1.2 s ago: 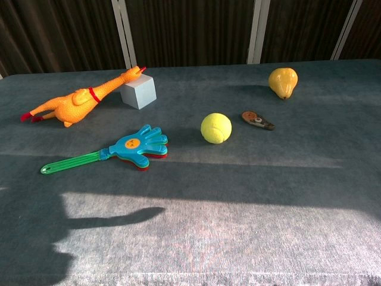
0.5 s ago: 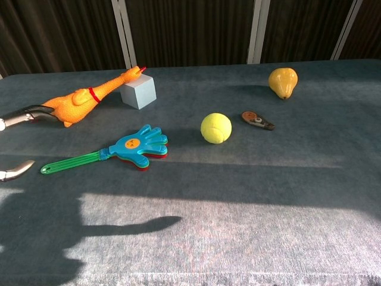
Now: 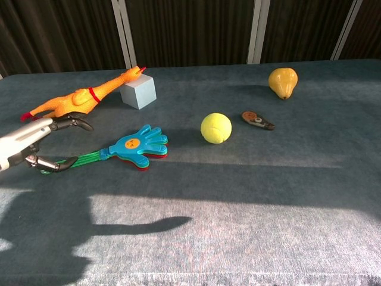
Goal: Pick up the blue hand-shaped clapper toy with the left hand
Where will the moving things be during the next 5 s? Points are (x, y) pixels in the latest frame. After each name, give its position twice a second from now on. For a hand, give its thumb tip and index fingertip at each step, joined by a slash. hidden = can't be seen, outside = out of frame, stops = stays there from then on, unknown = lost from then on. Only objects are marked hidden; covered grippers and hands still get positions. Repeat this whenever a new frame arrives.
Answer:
blue hand-shaped clapper toy with green handle: (118, 151) (120, 150) (120, 150) (121, 149) (120, 143) (113, 120) (47, 55) (42, 33) (84, 67) hidden (37, 29)
left five-fingered robot hand: (77, 158)/(93, 130) (89, 163)/(101, 140) (98, 161)/(109, 145) (104, 159)/(112, 146) (103, 153)/(111, 141) (95, 134)/(102, 120) (40, 68)/(47, 62) (26, 57)/(36, 46) (53, 93)/(64, 73) outside (17, 61)/(25, 54)

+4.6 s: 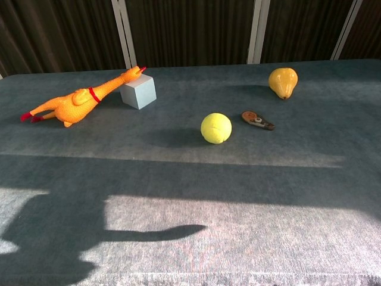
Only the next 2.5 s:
blue hand-shaped clapper toy with green handle: hidden (37, 29) (81, 102) (110, 151) (114, 157) (114, 157)
left five-fingered robot hand: outside (17, 61)/(25, 54) (58, 117)/(68, 107) (81, 152)/(95, 129) (80, 154)/(95, 114) outside

